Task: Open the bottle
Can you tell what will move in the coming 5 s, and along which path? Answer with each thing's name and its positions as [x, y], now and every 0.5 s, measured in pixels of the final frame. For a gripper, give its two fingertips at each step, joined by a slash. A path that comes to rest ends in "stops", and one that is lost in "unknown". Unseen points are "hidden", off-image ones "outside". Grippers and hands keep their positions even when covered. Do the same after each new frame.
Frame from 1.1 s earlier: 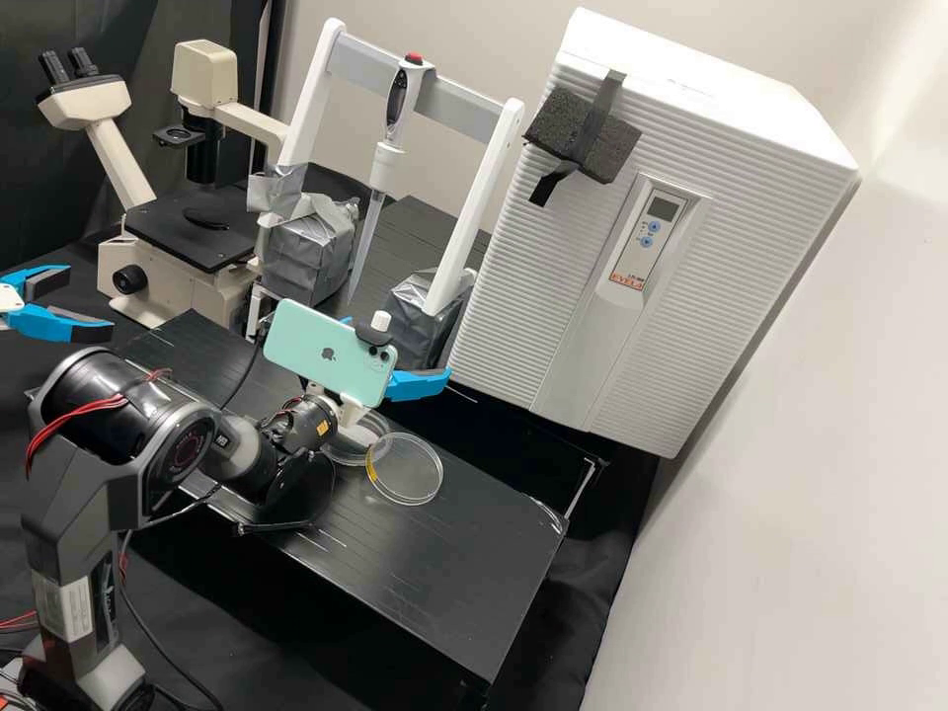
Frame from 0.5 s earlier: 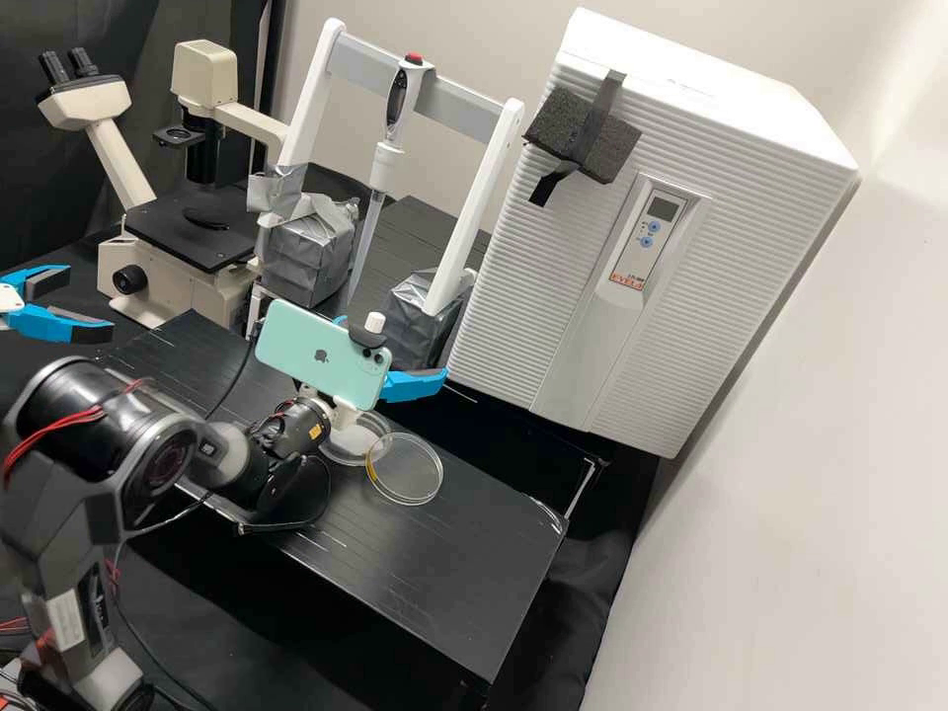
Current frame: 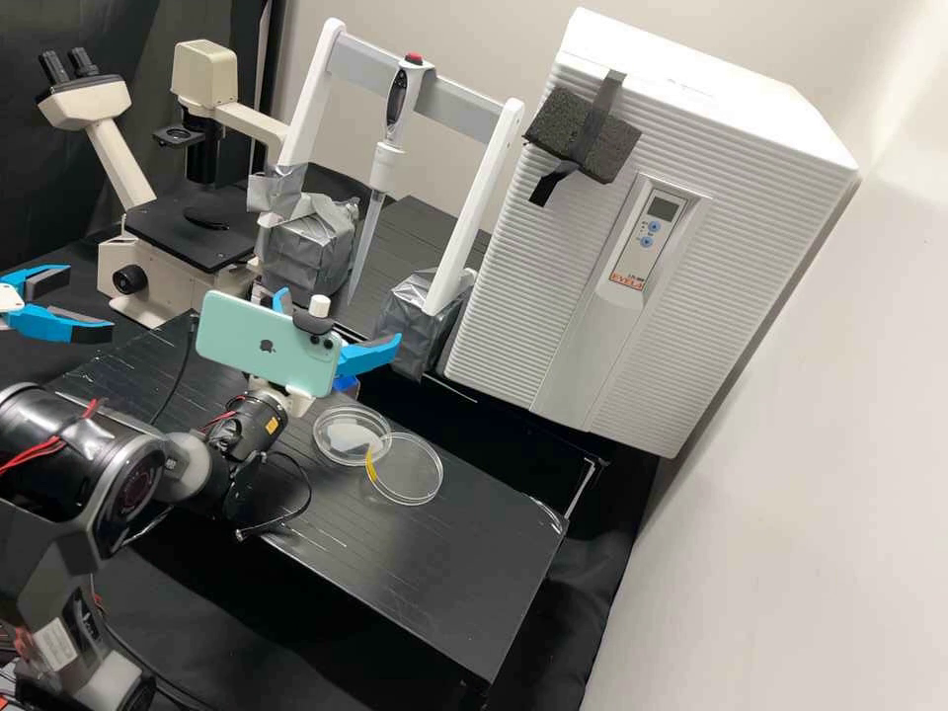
blue bottle cap: [344, 367] [344, 367] [344, 367] [344, 367] [344, 367] [344, 367] [344, 367] [344, 367] [341, 364] [336, 355] [331, 346]
robot's right gripper: [402, 346]/[274, 291] [398, 348]/[275, 301] [361, 331]/[329, 319] [370, 332]/[338, 320] [369, 333]/[337, 321] [365, 333]/[333, 321] [361, 329]/[329, 317] [356, 312]/[323, 299] [310, 346]/[274, 333] [275, 353]/[238, 342] [307, 372]/[166, 341]

